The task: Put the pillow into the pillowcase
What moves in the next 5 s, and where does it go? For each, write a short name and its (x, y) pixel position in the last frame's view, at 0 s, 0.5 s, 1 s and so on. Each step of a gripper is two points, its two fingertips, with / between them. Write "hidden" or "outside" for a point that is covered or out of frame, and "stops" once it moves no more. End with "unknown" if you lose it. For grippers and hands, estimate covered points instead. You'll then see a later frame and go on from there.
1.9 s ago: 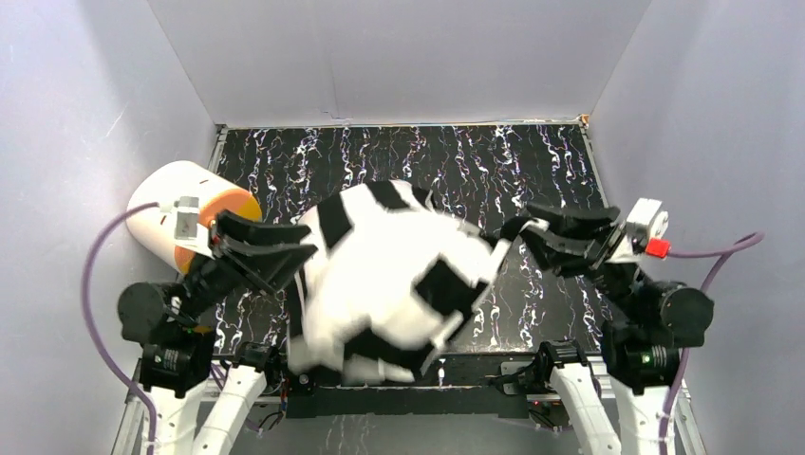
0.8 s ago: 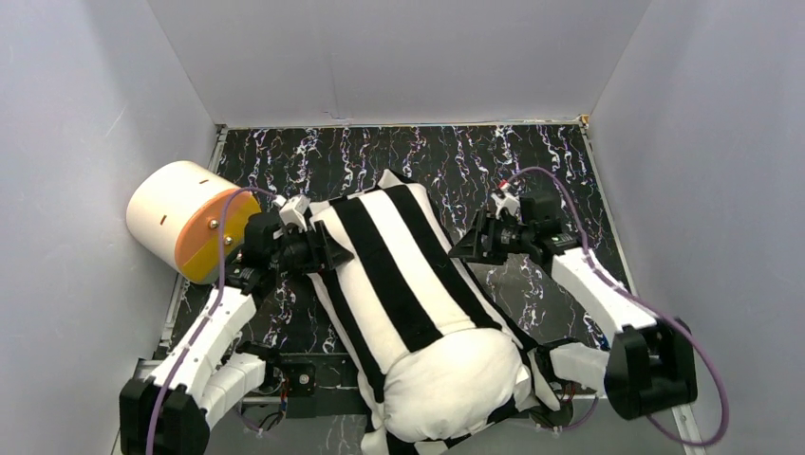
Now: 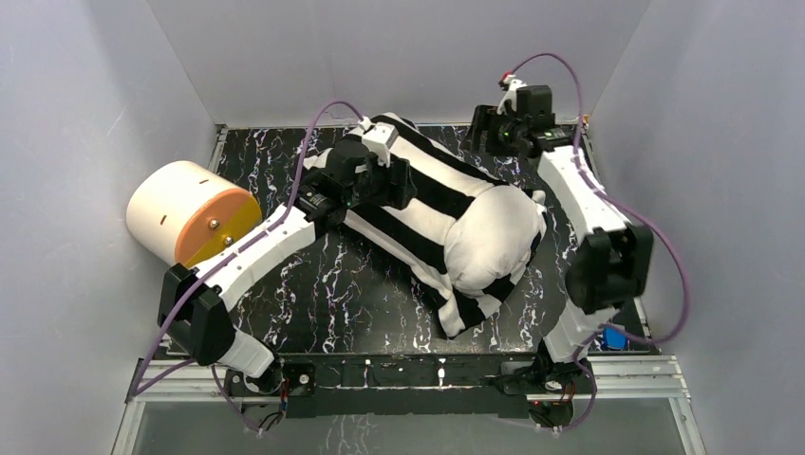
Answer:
white pillow: (436, 212) (423, 209) (408, 204) (391, 197) (382, 193) (381, 191) stops
black and white striped pillowcase: (433, 215) (418, 213) (406, 208) (392, 201) (386, 200) stops
robot's left gripper: (389, 181)/(415, 190) (445, 198)/(468, 216) (486, 189)/(488, 191) (479, 222)/(481, 222) (459, 226)/(463, 228) (459, 225)/(463, 226) (458, 225)/(462, 226) (455, 218)/(459, 219) (456, 219)/(461, 219) (457, 219)/(462, 219) (445, 212)/(459, 214)
robot's right gripper: (461, 146)/(486, 148) (495, 205)/(521, 215) (470, 211)/(477, 215) (457, 203)/(460, 206) (452, 200)/(471, 205) (479, 217)/(500, 221) (493, 232)/(495, 233) (485, 208)/(485, 208) (463, 206)/(475, 205) (470, 210)/(488, 212) (502, 190)/(523, 194)

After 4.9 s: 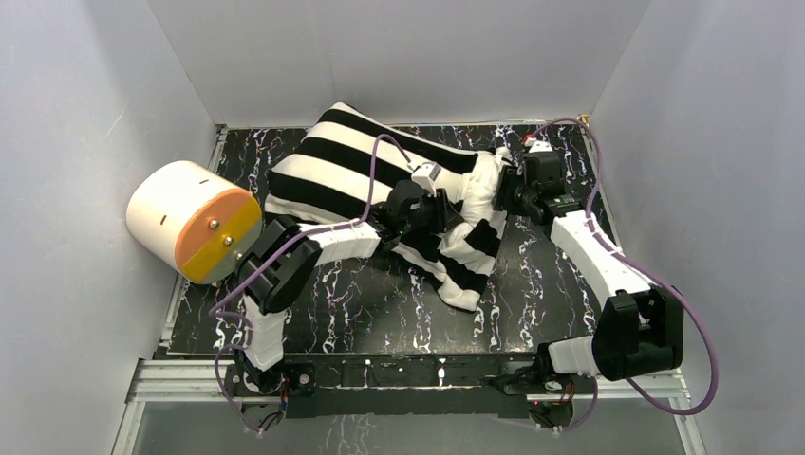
robot's left gripper: (452, 218)/(460, 219) (451, 173)/(467, 175) (478, 180)/(487, 182) (466, 190)/(473, 191) stops
robot's right gripper: (494, 201)/(513, 203) (517, 163)/(534, 168) (503, 166)/(515, 170) (499, 163)/(504, 164) (492, 176)/(504, 177) (501, 177)/(510, 177) (502, 176)/(514, 176) (502, 163)/(502, 163) (476, 151)/(476, 151) (484, 155)/(497, 158) (476, 202)/(488, 203)

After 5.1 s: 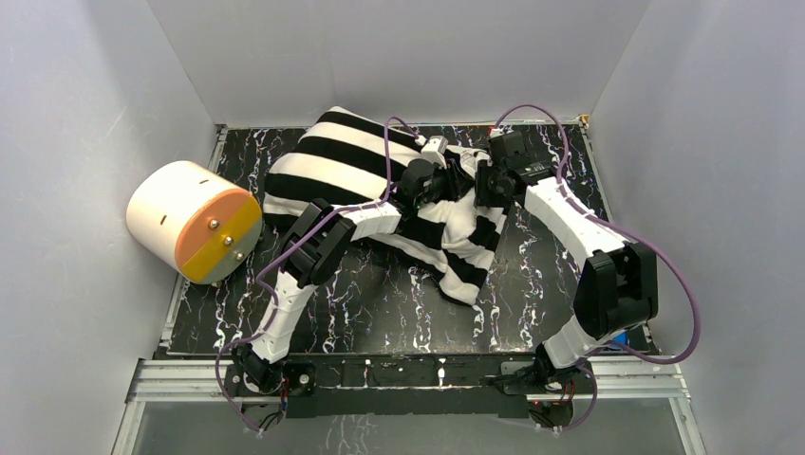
robot's left gripper: (462, 187)/(469, 187) (439, 176)/(451, 176) (449, 202)/(459, 205) (450, 206)/(459, 207) (450, 202)/(459, 203) stops
robot's right gripper: (477, 203)/(487, 203) (474, 194)/(474, 194) (473, 188)/(473, 188) (480, 167)/(480, 167) (457, 170)/(457, 170) (473, 189)/(487, 192) (484, 212)/(484, 212) (477, 195)/(477, 195) (453, 193)/(453, 193) (454, 191)/(454, 191) (462, 197)/(462, 197)

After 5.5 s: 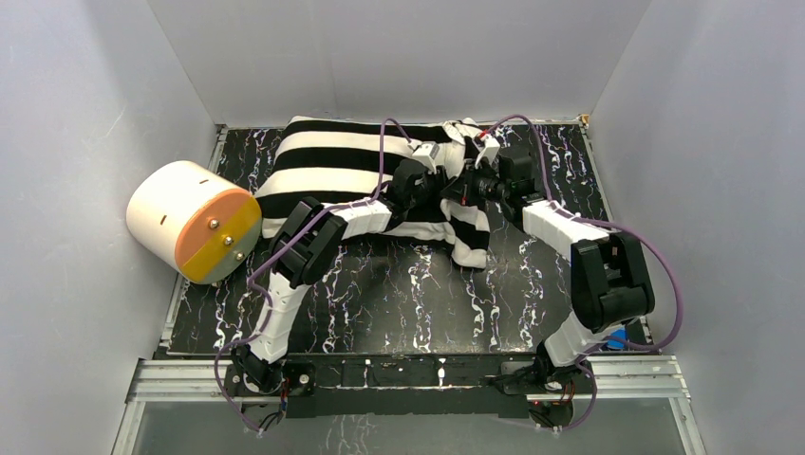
robot's left gripper: (449, 199)/(457, 200) (440, 202)/(454, 203) (435, 166)/(454, 169) (449, 156)/(454, 157) (461, 150)/(463, 150) (460, 153)/(462, 153) (462, 162)/(464, 162) (455, 153)/(457, 153) (450, 161)/(452, 161) (467, 142)/(469, 142) (476, 139)/(477, 139)
robot's right gripper: (441, 193)/(441, 193) (466, 194)/(474, 194) (483, 156)/(498, 157) (477, 157)/(486, 158) (482, 158)/(482, 158) (480, 139)/(480, 139) (467, 151)/(467, 151) (453, 149)/(453, 149) (465, 166)/(465, 166) (451, 160)/(451, 160) (436, 149)/(436, 149)

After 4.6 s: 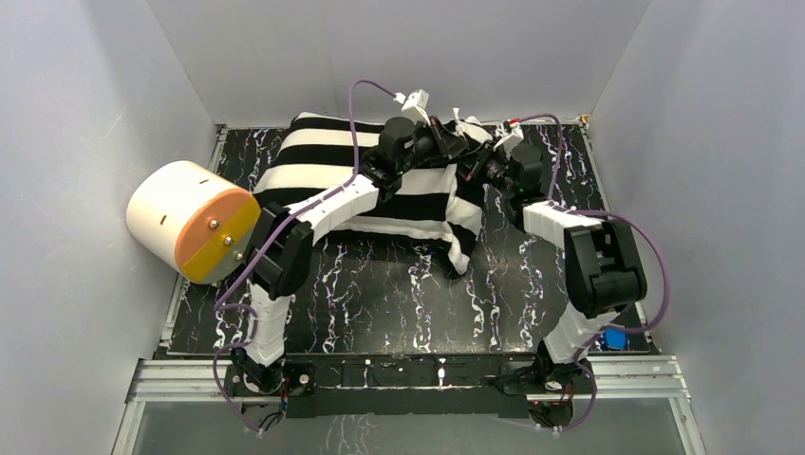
black and white striped pillowcase: (374, 180) (372, 179) (375, 176) (373, 178) (372, 179) (373, 179) (376, 176) (379, 172) (381, 170) (375, 165) (365, 158)
robot's left gripper: (469, 144)/(471, 143) (476, 139)/(478, 138) (474, 137)/(475, 136) (473, 137)/(474, 136) (465, 151)/(465, 150) (465, 147)/(466, 147) (484, 140)/(485, 139) (453, 167)/(468, 167) (437, 210)/(457, 217) (428, 206)/(439, 210) (398, 190)/(421, 195)
robot's right gripper: (449, 160)/(449, 160) (436, 149)/(436, 149) (442, 148)/(442, 148) (426, 153)/(426, 153) (456, 167)/(461, 170) (464, 186)/(467, 187) (441, 177)/(441, 177) (469, 189)/(475, 191) (462, 223)/(470, 227) (446, 184)/(453, 187) (432, 176)/(439, 179)

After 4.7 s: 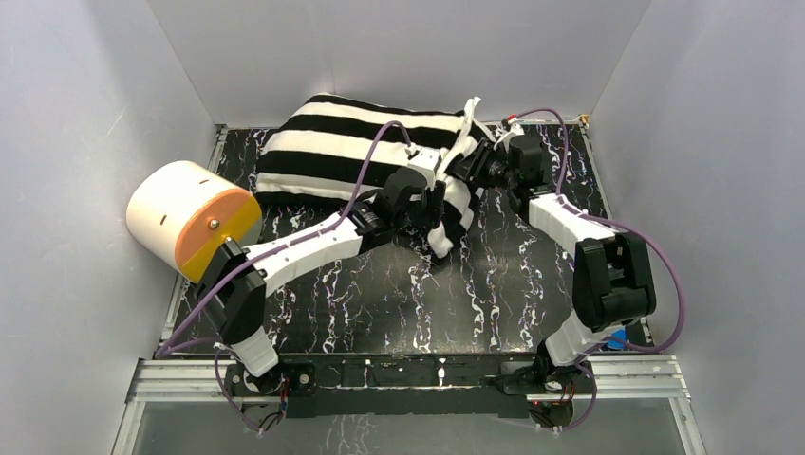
black and white striped pillowcase: (370, 161) (360, 156) (360, 156) (360, 152) (355, 142) (374, 175) (379, 180) (388, 148) (392, 141) (424, 148) (410, 191)
robot's left gripper: (423, 202)/(442, 208) (382, 186)/(406, 189) (344, 184)/(378, 186) (331, 199)/(369, 204) (329, 189)/(361, 202) (378, 159)/(396, 193) (397, 161)/(411, 198) (435, 139)/(436, 142) (436, 75)/(437, 78) (432, 73)/(433, 76) (416, 27)/(417, 31)
robot's right gripper: (451, 168)/(459, 171) (435, 175)/(446, 178) (447, 215)/(465, 207) (433, 245)/(450, 224) (448, 163)/(448, 163) (438, 171)/(438, 171) (425, 169)/(425, 169) (420, 131)/(428, 126) (470, 146)/(512, 121) (476, 112)/(476, 112) (484, 111)/(484, 111)

